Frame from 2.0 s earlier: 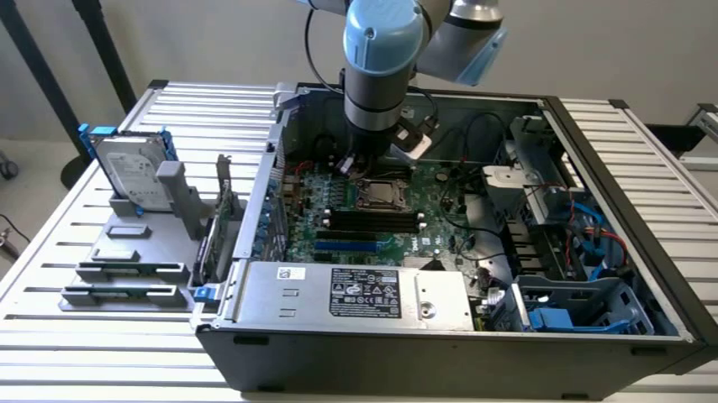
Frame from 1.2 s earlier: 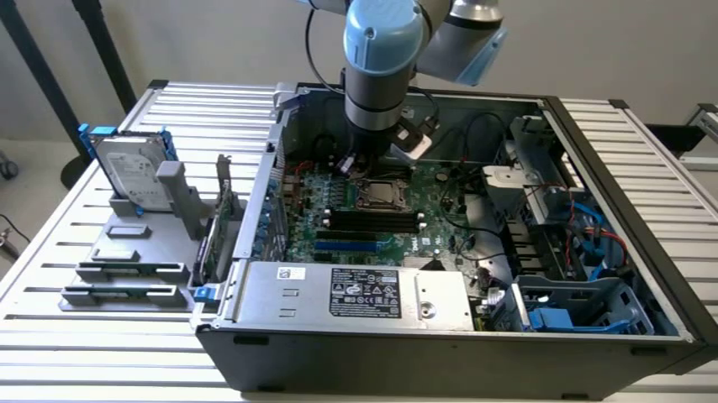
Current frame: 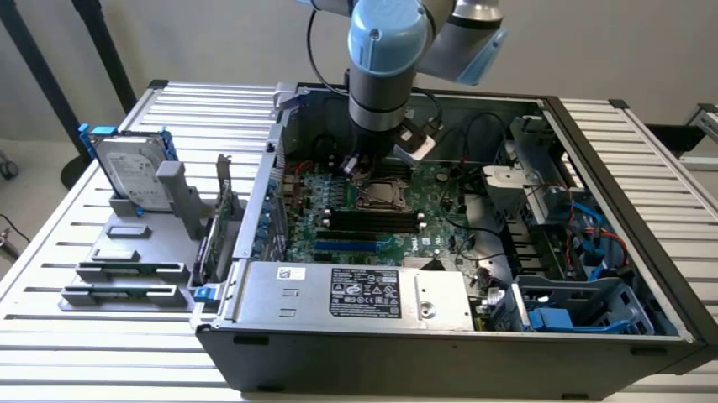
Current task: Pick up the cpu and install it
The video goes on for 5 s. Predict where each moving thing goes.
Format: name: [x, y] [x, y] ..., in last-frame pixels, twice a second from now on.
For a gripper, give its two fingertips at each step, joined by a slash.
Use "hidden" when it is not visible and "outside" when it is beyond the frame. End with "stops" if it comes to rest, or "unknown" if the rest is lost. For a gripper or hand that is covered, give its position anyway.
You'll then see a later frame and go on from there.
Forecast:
gripper: [369, 175]/[369, 174] [370, 175]/[370, 175] [372, 176]/[372, 175] [374, 176]/[375, 176] [378, 176]/[378, 176] [382, 176]/[382, 176] [387, 177]/[387, 176] stops

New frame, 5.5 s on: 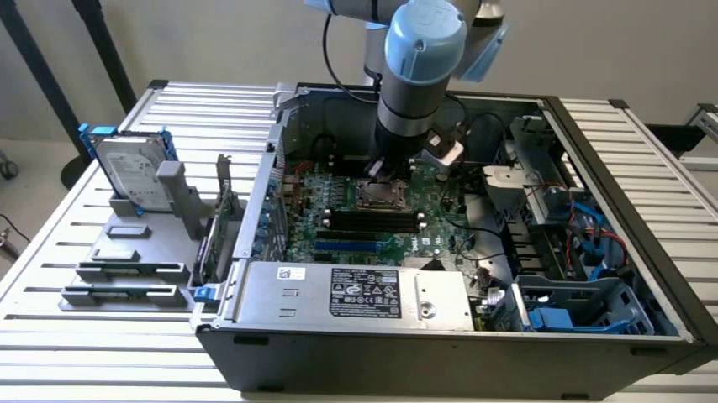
gripper: [390, 176]/[390, 175] [390, 176]/[390, 176] [390, 173]/[390, 173] [390, 172]/[390, 171] [389, 170]/[389, 170] [387, 171]/[387, 171] [384, 174]/[384, 174] [381, 177]/[381, 177] [377, 181]/[377, 181] [371, 185]/[371, 184] [363, 187]/[364, 186]

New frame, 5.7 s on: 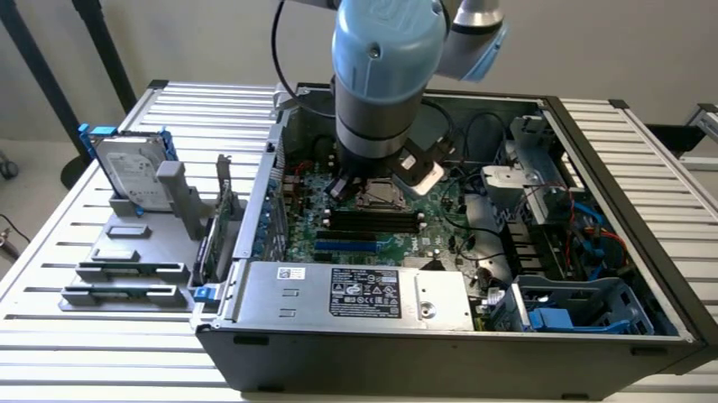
gripper: [362, 188]/[362, 187] [362, 190]/[362, 189] [361, 191]/[362, 191] [361, 192]/[361, 192] [361, 194]/[361, 194] [359, 195]/[359, 195] [358, 196]/[358, 196] [357, 197]/[357, 197] [355, 199]/[355, 198] stops

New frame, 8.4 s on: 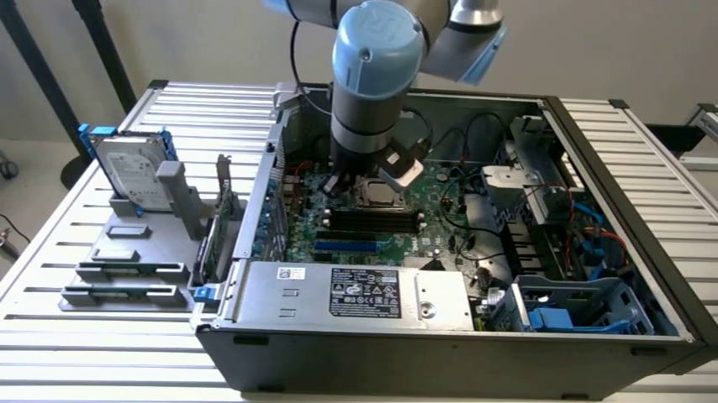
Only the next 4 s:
gripper: [351, 189]/[351, 189] [350, 185]/[350, 184] [348, 182]/[348, 182] stops

